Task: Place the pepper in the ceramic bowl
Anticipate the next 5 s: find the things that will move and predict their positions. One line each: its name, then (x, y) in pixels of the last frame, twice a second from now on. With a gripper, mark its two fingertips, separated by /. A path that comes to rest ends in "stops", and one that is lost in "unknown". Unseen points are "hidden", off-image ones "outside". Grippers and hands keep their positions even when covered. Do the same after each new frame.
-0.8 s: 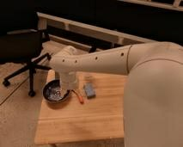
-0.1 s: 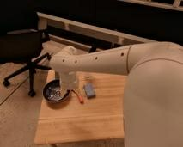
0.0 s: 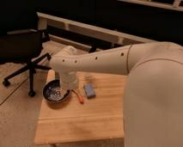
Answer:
robot's right gripper: (64, 97)/(82, 95) (64, 97)/(82, 95) (64, 97)/(82, 95) (64, 97)/(81, 94) (64, 91)/(80, 84) (67, 90)/(82, 83) (74, 88)/(90, 80) (74, 88)/(89, 83) (74, 97)/(88, 91) (71, 100)/(83, 94) (71, 101)/(82, 95)

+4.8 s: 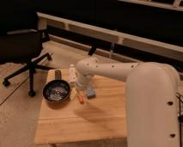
red chili pepper: (79, 96) (78, 96) (78, 96) (77, 96) (77, 96) (77, 86) (75, 73) (67, 70) (56, 73) (57, 88) (57, 89)
robot's right gripper: (71, 100)/(83, 94) (69, 102)/(81, 96) (70, 101)/(82, 96) (72, 103)/(81, 99) (77, 100)/(78, 99) (78, 88)/(79, 88) (79, 74)/(80, 73) (59, 72)/(60, 72) (55, 77)/(56, 77) (60, 91)/(61, 91) (59, 92)/(59, 92)

